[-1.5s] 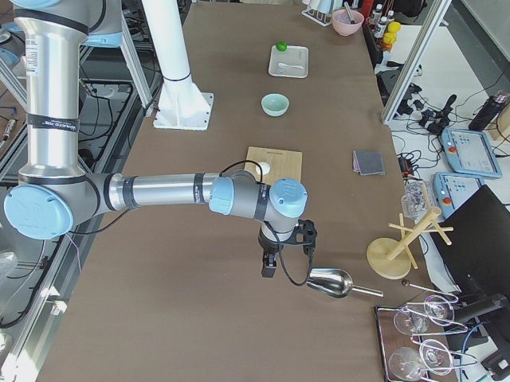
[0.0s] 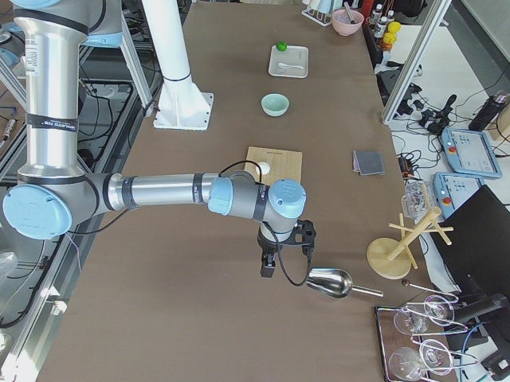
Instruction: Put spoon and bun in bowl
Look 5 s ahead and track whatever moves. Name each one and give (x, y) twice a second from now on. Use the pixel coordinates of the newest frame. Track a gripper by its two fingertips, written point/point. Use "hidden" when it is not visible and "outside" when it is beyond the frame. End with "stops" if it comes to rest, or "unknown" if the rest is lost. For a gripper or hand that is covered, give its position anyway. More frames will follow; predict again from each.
robot's left gripper: outside outside outside outside (295, 16)/(293, 20) (298, 33)/(296, 37) (299, 43)/(297, 50) (293, 53)/(290, 61) (293, 60)/(291, 67) (295, 64)/(293, 70) (296, 66)/(294, 70)
robot's right gripper: (265, 244)/(264, 272) (266, 242)/(264, 270) (266, 241)/(265, 269) (267, 238)/(267, 266) (279, 227)/(282, 254) (283, 215)/(288, 242) (282, 213)/(286, 240) (285, 207)/(289, 233) (293, 194)/(296, 220) (296, 189)/(299, 214) (298, 187)/(302, 211)

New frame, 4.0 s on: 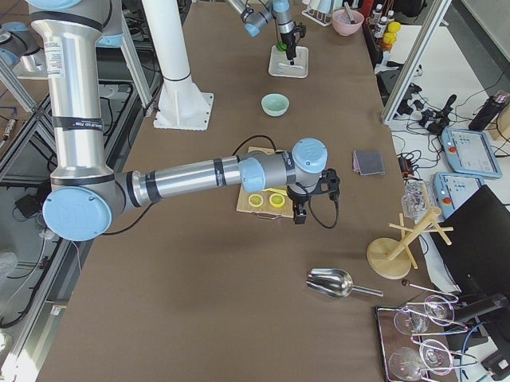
white spoon: (289, 66) (289, 66) (289, 66) (290, 64) (290, 60) (291, 56) (289, 63) (288, 71) (286, 78) (283, 82) (280, 87)
robot's left gripper: (293, 60)/(291, 67) (295, 64)/(293, 70) (296, 66)/(294, 70) (295, 68)/(293, 72) (293, 67)/(293, 69) (296, 60)/(296, 62) (297, 68)/(297, 69) (294, 77)/(294, 78) (289, 84)/(289, 85) (286, 90)/(286, 91) (286, 92)/(286, 93)
robot's right gripper: (293, 194)/(296, 219) (296, 189)/(299, 214) (298, 187)/(302, 211) (299, 187)/(302, 211) (299, 185)/(302, 210) (297, 178)/(300, 202) (294, 160)/(294, 181) (281, 147)/(280, 165) (269, 147)/(268, 164) (266, 155)/(265, 171) (265, 162)/(264, 172)

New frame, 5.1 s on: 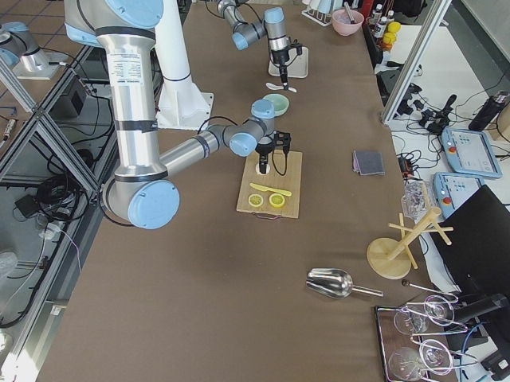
white spoon: (280, 88) hidden hidden hidden hidden hidden hidden (281, 105) stops
white bun: (263, 168) (266, 158) (269, 147) (272, 139) (273, 137) (275, 133) (277, 126) (280, 106) (279, 101) (277, 95) (274, 99)
robot's left gripper: (286, 92)/(286, 93) (287, 92)/(287, 93) (289, 99)/(289, 100) (287, 103)/(287, 104) (285, 102)/(285, 103) (284, 99)/(284, 102) (291, 82)/(290, 87) (311, 53)/(307, 61) (318, 34)/(314, 44) (319, 29)/(315, 39) (317, 23)/(314, 33)
robot's right gripper: (265, 162)/(264, 170) (267, 154)/(267, 158) (271, 141)/(271, 143) (274, 137)/(273, 139) (275, 134)/(275, 136) (276, 132)/(275, 134) (278, 120)/(278, 122) (284, 102)/(284, 104) (288, 92)/(288, 94) (278, 94)/(278, 95) (275, 91)/(276, 98)

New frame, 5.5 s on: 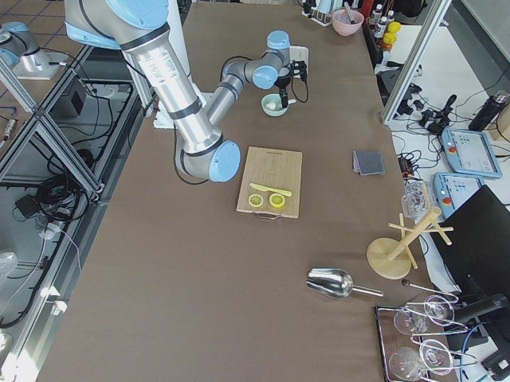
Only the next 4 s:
robot's left gripper: (313, 13)/(309, 23) outside/(304, 6) outside outside outside outside/(289, 0) outside stops
robot's right gripper: (282, 90)/(284, 105) (298, 128)/(303, 144) (296, 159)/(301, 178) (281, 189)/(282, 211) (264, 210)/(263, 234) (264, 220)/(262, 246) (263, 224)/(260, 250) (260, 233)/(259, 260) (260, 234)/(258, 261)

